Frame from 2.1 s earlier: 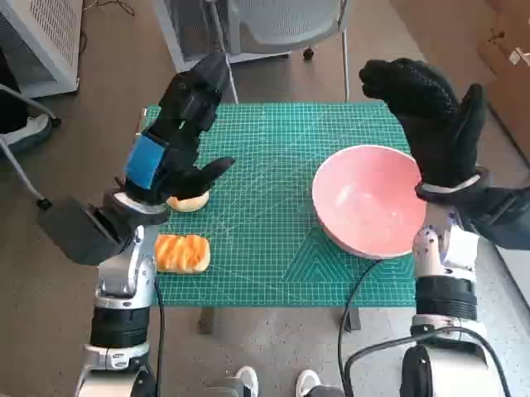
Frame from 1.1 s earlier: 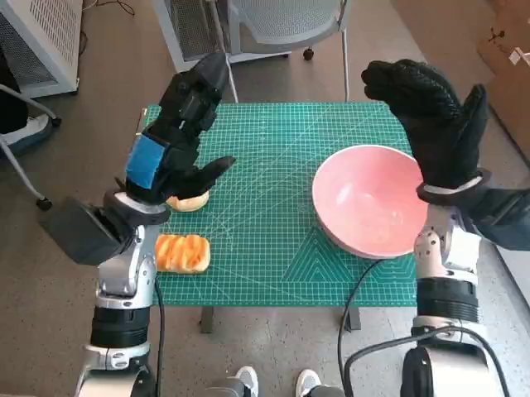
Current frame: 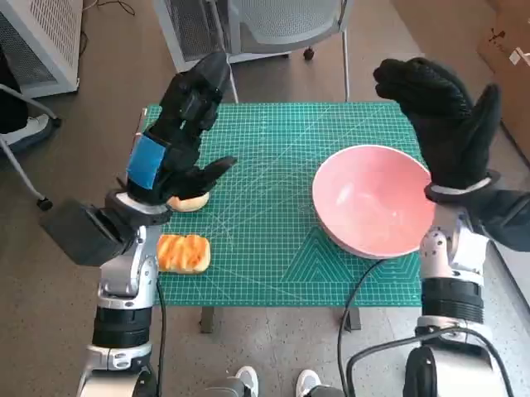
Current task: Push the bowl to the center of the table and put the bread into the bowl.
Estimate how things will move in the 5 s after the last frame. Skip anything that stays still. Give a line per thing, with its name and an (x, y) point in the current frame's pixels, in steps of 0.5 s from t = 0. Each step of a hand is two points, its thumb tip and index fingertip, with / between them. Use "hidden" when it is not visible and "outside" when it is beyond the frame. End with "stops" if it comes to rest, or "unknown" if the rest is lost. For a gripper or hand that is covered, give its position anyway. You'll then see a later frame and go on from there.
pink bowl: (376, 202) (376, 202) (376, 202) (376, 202) (376, 202) (376, 202) (376, 202) (376, 202) (376, 202) (373, 203) (358, 206)
hand on the left: (235, 159)/(224, 54) (235, 160)/(224, 52) (234, 160)/(224, 53) (232, 159)/(221, 54) (231, 162)/(219, 56) (231, 162)/(218, 56) (230, 161)/(217, 56) (227, 161)/(212, 56) (224, 162)/(208, 58) (219, 164)/(202, 60) (211, 169)/(192, 65)
hand on the right: (492, 86)/(385, 63) (500, 87)/(393, 62) (514, 87)/(410, 64) (528, 98)/(454, 65) (528, 106)/(457, 79) (528, 110)/(463, 86) (528, 118)/(464, 97) (521, 130)/(461, 115) (510, 144)/(459, 134) (494, 155)/(450, 149) (459, 155)/(418, 152)

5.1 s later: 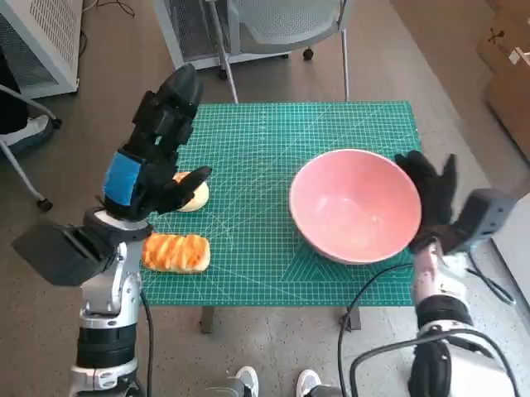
pink bowl: (355, 207) (325, 205) (298, 205) (285, 207) stops
hand on the left: (210, 170)/(190, 66) (197, 172)/(174, 72) (192, 177)/(162, 76) (188, 177)/(155, 80) (186, 175)/(152, 78) (188, 175)/(153, 77) (191, 184)/(164, 79) (183, 229)/(182, 120) (163, 268)/(181, 175) (157, 277)/(189, 197) (162, 274)/(189, 205)
hand on the right: (452, 156)/(412, 152) (422, 140)/(384, 138) (393, 127)/(355, 127) (376, 119)/(338, 122) (382, 104)/(342, 106) (444, 67)/(381, 57) (519, 64)/(408, 34) (522, 71)/(410, 40) (507, 70)/(399, 45) (492, 75)/(388, 52) (490, 77)/(387, 54)

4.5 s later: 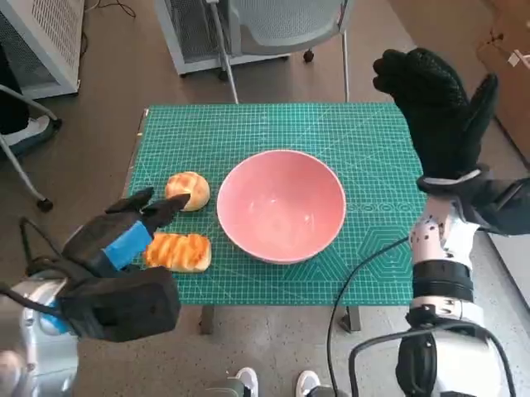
long ridged bread: (176, 253) (176, 251) (176, 249) (175, 249) (172, 246) (168, 208) (216, 185) (265, 188) (270, 203) (270, 221) (276, 225)
hand on the left: (157, 277)/(189, 197) (162, 274)/(189, 205) (166, 271)/(190, 214) (169, 269)/(191, 223) (166, 269)/(192, 222) (165, 235)/(193, 182) (206, 209)/(242, 160) (251, 208)/(289, 167) (255, 218)/(293, 178) (252, 222)/(294, 164) (237, 204)/(276, 130)
hand on the right: (492, 75)/(388, 52) (490, 77)/(387, 54) (488, 78)/(385, 56) (489, 79)/(385, 57) (496, 79)/(391, 55) (499, 81)/(393, 57) (500, 82)/(393, 58) (505, 87)/(398, 61) (511, 95)/(403, 65) (510, 94)/(403, 64) (504, 96)/(400, 67)

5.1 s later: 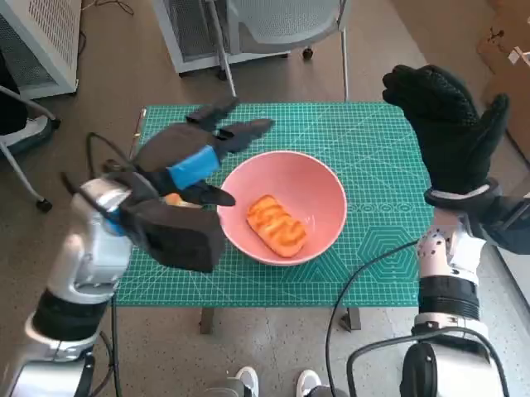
round bread bun: (187, 191) (187, 191) (187, 191) (187, 191) (187, 191) hidden hidden hidden (213, 146) (227, 156) (251, 172)
hand on the left: (234, 201)/(272, 123) (205, 202)/(238, 122) (176, 202)/(204, 122) (176, 211)/(202, 143) (188, 211)/(207, 151) (190, 209)/(207, 158) (190, 207)/(205, 166) (195, 198)/(212, 163) (205, 178)/(231, 142) (222, 178)/(253, 146) (245, 192)/(277, 165)
hand on the right: (503, 96)/(399, 68) (503, 96)/(398, 69) (503, 97)/(397, 69) (505, 95)/(398, 69) (510, 92)/(402, 66) (515, 91)/(405, 64) (521, 91)/(409, 62) (523, 90)/(410, 60) (522, 89)/(408, 60) (521, 91)/(408, 61) (521, 96)/(409, 65)

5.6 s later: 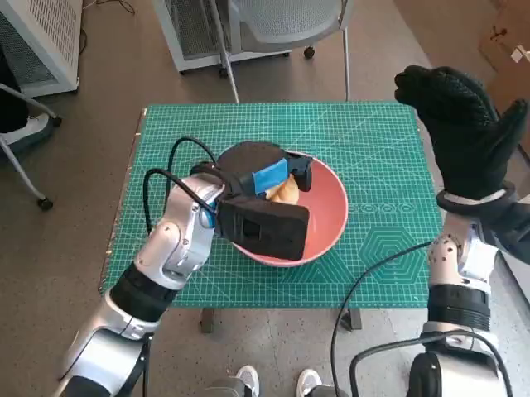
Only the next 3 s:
round bread bun: (280, 191) (289, 199) (301, 203) stops
hand on the left: (272, 208)/(306, 188) (274, 217)/(323, 160) (282, 201)/(314, 126) (263, 161)/(265, 65) (232, 128)/(212, 9) (226, 124)/(202, 4) (221, 121)/(195, 0)
hand on the right: (522, 101)/(412, 69) (522, 99)/(412, 67) (526, 89)/(410, 57) (528, 78)/(410, 46) (528, 56)/(407, 25) (519, 52)/(398, 22) (511, 50)/(392, 20)

